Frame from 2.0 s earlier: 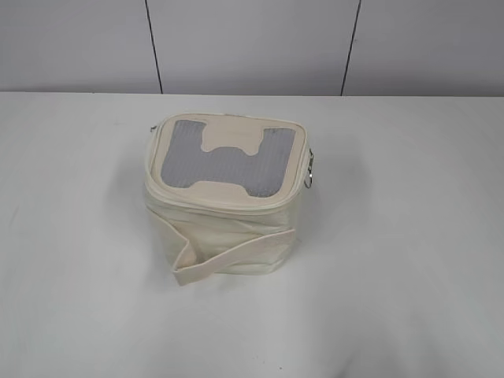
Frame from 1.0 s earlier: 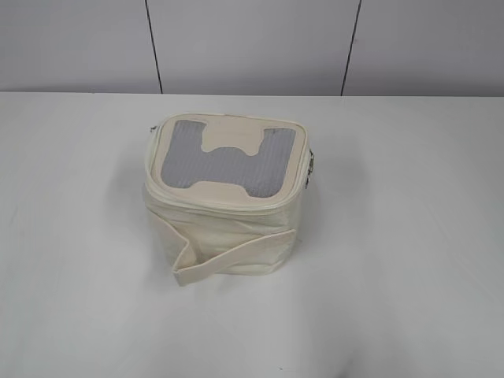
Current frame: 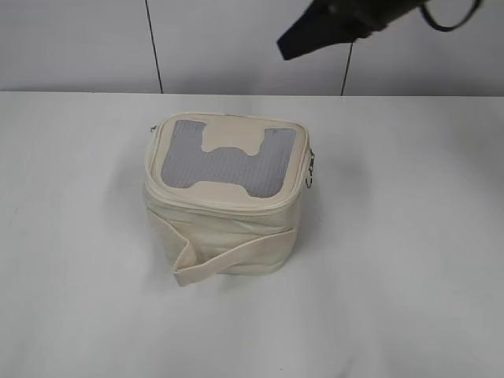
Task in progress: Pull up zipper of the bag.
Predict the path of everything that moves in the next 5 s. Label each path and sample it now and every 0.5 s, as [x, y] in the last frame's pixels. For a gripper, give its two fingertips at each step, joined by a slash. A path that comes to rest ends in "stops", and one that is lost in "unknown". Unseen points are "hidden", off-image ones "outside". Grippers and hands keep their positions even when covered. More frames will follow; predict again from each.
metal zipper pull with ring: [153, 132] [153, 132] [153, 132] [153, 132] [153, 132] [153, 133] [153, 134] [150, 139] [150, 140] [145, 145] [131, 156]
robot's left gripper: outside outside outside/[18, 145] [75, 119]/[92, 114] [87, 117]/[103, 112] [102, 143]/[117, 144] [130, 156]/[147, 166] [138, 150]/[155, 161] [150, 153]/[161, 160] [151, 166]/[151, 166] [122, 171]/[122, 171]
robot's right gripper: [277, 52]/[291, 48] [217, 82]/[228, 78] [188, 113]/[199, 107] [195, 117]/[204, 111] [195, 124]/[204, 118] [196, 126]/[198, 125] [196, 126]/[198, 125] [196, 126]/[198, 125] [197, 126]/[198, 125] [197, 126]/[199, 125] [192, 128]/[194, 128]

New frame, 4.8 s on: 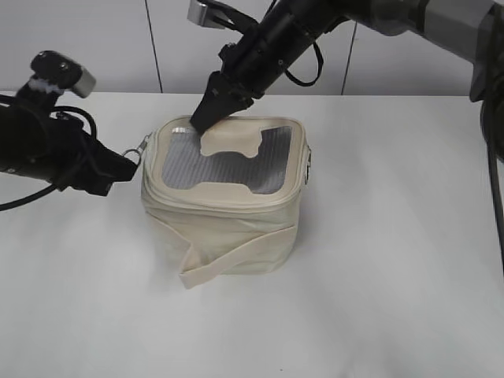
cream fabric bag with mesh lid: [224, 195] [224, 196] [224, 196] [228, 195] [232, 193] stops
metal zipper pull with ring: [135, 153] [126, 162] [131, 182] [198, 224] [235, 223] [207, 217] [205, 220] [213, 223] stops
robot's left gripper: [131, 172]/[131, 172] [118, 178]/[118, 178] [125, 203]/[125, 203] [199, 253]/[200, 253] [243, 249]/[243, 249] [230, 255]/[246, 272] [142, 125]/[163, 132] [234, 79]/[247, 88] [279, 118]/[287, 132] [282, 130]/[286, 137] [283, 132]/[284, 134]
robot's right gripper: [196, 127]/[198, 126] [190, 129]/[192, 128] [195, 127]/[197, 127] [197, 126]/[199, 126] [200, 126]/[202, 126] [225, 104]/[239, 105] [310, 69]/[326, 74] [356, 163]/[376, 164] [350, 175]/[370, 177] [316, 189]/[334, 187] [320, 180]/[340, 178]

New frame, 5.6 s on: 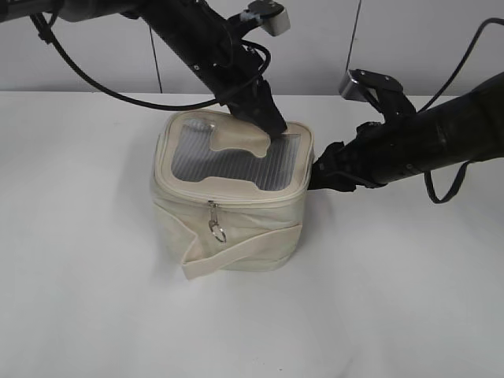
metal zipper pull with ring: [217, 224] [217, 222] [216, 221] [214, 220] [209, 217] [203, 214] stops
metal zipper pull with ring: [312, 168] [313, 170] [315, 187] [280, 215] [246, 216] [221, 217] stops
robot's left gripper: [282, 132]/[283, 134] [282, 131]/[283, 133] [278, 129]/[279, 131] [276, 128]/[278, 129] [276, 124]/[277, 125] [266, 116]/[278, 119] [223, 56]/[235, 57] outside outside stops
robot's right gripper: [300, 182]/[318, 180] [309, 188]/[309, 188] [319, 205]/[319, 205] [255, 256]/[256, 255] [173, 227]/[174, 226] [242, 271]/[271, 257] [367, 246]/[399, 242] outside outside stops

